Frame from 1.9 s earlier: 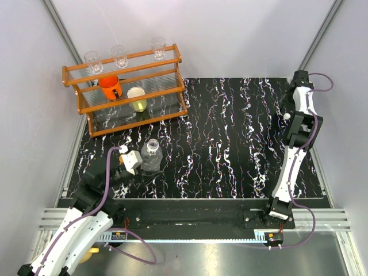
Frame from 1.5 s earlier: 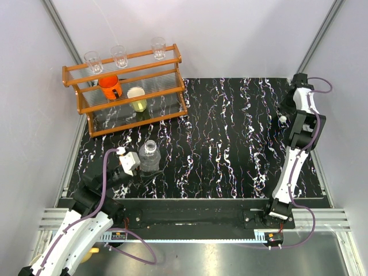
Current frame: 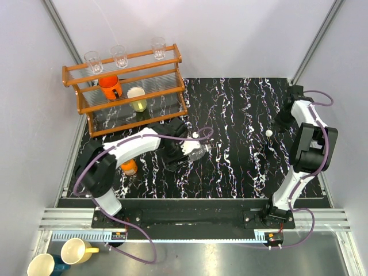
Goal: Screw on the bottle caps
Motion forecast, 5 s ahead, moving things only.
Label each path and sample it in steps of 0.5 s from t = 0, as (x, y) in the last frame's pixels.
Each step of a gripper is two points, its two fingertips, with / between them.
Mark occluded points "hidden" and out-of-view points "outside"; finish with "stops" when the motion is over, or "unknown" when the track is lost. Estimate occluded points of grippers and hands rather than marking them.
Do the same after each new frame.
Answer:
clear plastic bottle: (188, 157) (187, 163) (186, 167) stops
white bottle cap: (269, 133) (269, 133) (269, 133) (269, 133) (268, 133) (267, 134) (241, 140) (209, 147) hidden hidden hidden
robot's left gripper: (171, 161)/(174, 170) (169, 164)/(172, 173) (170, 166)/(171, 176) (169, 166)/(171, 176) (169, 165)/(171, 176) (168, 162)/(171, 180) (170, 145)/(177, 163) (175, 140)/(184, 153) (184, 141)/(190, 147) (188, 142)/(193, 147) (189, 139)/(194, 143)
robot's right gripper: (274, 128)/(279, 132) (272, 136)/(277, 140) (269, 139)/(274, 142) (269, 135)/(274, 138) (269, 132)/(275, 136) (272, 135)/(272, 135) (237, 141)/(237, 141) (211, 146)/(211, 146) (200, 146)/(200, 146) (198, 144)/(198, 144) (197, 145)/(197, 145)

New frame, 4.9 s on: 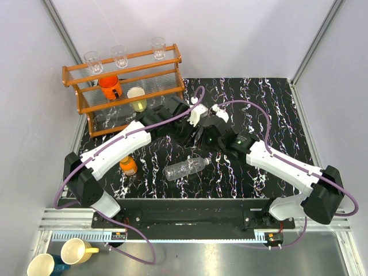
white bottle cap: hidden (193, 147) (192, 146) (192, 145) (191, 145) (191, 135) (192, 133) (188, 131) (186, 129) stops
robot's left gripper: (189, 141)/(193, 145) (190, 136)/(194, 140) (189, 141)/(193, 145) (190, 140)/(192, 142) (191, 141)/(191, 141) (188, 132)/(188, 132) (196, 129)/(196, 129) (189, 128)/(189, 128) stops
robot's right gripper: (197, 144)/(197, 144) (197, 146)/(197, 146) (197, 144)/(197, 144) (196, 145)/(196, 145) (193, 143)/(197, 143) (204, 145)/(220, 133) (187, 148)/(202, 127) (191, 134)/(204, 122) (181, 142)/(191, 131) (181, 139)/(192, 128) (180, 136)/(188, 129)

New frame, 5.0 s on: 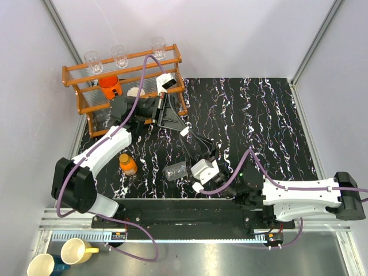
clear plastic bottle: (186, 168) (186, 168) (186, 168) (186, 168) (186, 168) (186, 168) (186, 168) (187, 168) (188, 167) (184, 163) (169, 149)
white bottle cap: (185, 131) (184, 132) (184, 134) (186, 136) (200, 148) (212, 149) (220, 146) (221, 146) (218, 147) (217, 154) (216, 184)
robot's left gripper: (188, 129)/(188, 129) (187, 131)/(187, 131) (186, 131)/(186, 131) (188, 132)/(184, 130) (189, 97)/(195, 104) (164, 139)/(173, 157) (170, 155)/(176, 172) (174, 162)/(179, 179) (175, 165)/(178, 176) (171, 159)/(173, 169) (143, 141)/(147, 154)
robot's right gripper: (180, 136)/(188, 129) (179, 136)/(187, 128) (181, 135)/(188, 128) (181, 137)/(187, 131) (196, 152)/(202, 146) (208, 152)/(215, 146) (216, 148)/(223, 143) (215, 149)/(222, 144) (213, 148)/(221, 143) (210, 149)/(217, 144) (204, 158)/(211, 150)

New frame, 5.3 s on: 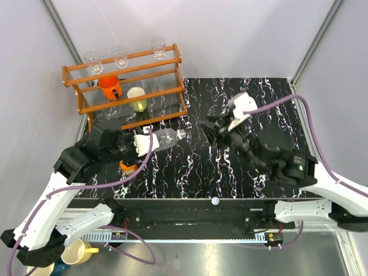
clear plastic bottle: (160, 141) (166, 146) (177, 155) (181, 159) stops
white bottle cap: (215, 201) (240, 203) (246, 204) stops
robot's left gripper: (141, 141)/(145, 153) (141, 148)/(144, 159) (161, 153)/(163, 162) (169, 157)/(171, 167) (168, 152)/(174, 169) (198, 161)/(190, 182) (231, 180)/(216, 194) (243, 190)/(228, 197) (244, 199)/(231, 203) (243, 203)/(234, 205) (245, 205)/(238, 206)
robot's right gripper: (199, 121)/(206, 116) (229, 140)/(229, 140) (242, 159)/(246, 160) (243, 150)/(247, 152) (244, 142)/(255, 146) (264, 124)/(275, 129) (276, 123)/(290, 130) (276, 127)/(290, 133) (271, 129)/(284, 135) (270, 130)/(283, 136) (267, 131)/(280, 137)

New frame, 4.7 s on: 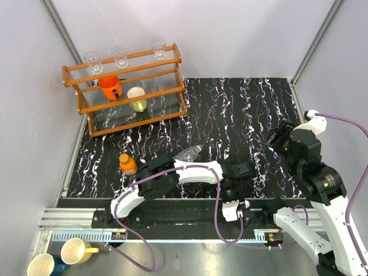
white bottle cap: (246, 204) (246, 204) (246, 204) hidden hidden hidden hidden (186, 141) (187, 138) (189, 135) (189, 135)
robot's left gripper: (241, 206)/(233, 207) (246, 204)/(238, 206) (249, 205)/(242, 207) (248, 206)/(242, 206) (243, 206)/(243, 206) (244, 192)/(244, 192) (223, 140)/(223, 140) (190, 131)/(190, 131) (171, 143)/(171, 143) (190, 138)/(190, 138) (190, 141)/(190, 141)
robot's right gripper: (269, 130)/(282, 136) (268, 132)/(281, 137) (268, 132)/(281, 138) (269, 133)/(282, 138) (271, 133)/(283, 139) (271, 130)/(283, 134) (255, 135)/(276, 132) (229, 156)/(238, 135) (213, 124)/(209, 109) (200, 127)/(193, 111) (198, 130)/(193, 116)

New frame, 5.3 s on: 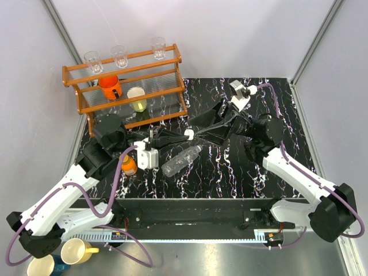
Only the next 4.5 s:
white bottle cap: (189, 135) (190, 133) (190, 131) (191, 132) (192, 134) (198, 137) (209, 145) (217, 151) stops
robot's left gripper: (190, 140)/(190, 140) (191, 136)/(191, 136) (191, 137)/(191, 137) (192, 139)/(192, 139) (190, 137)/(190, 137) (178, 124)/(182, 145) (176, 140)/(183, 160) (169, 156)/(180, 169) (169, 158)/(179, 171) (169, 161)/(177, 172)
robot's right gripper: (195, 134)/(189, 121) (194, 135)/(189, 126) (193, 135)/(189, 128) (192, 135)/(188, 130) (190, 133)/(188, 129) (199, 139)/(198, 133) (211, 148)/(211, 143) (216, 152)/(217, 147) (217, 151)/(217, 145) (217, 149)/(217, 143)

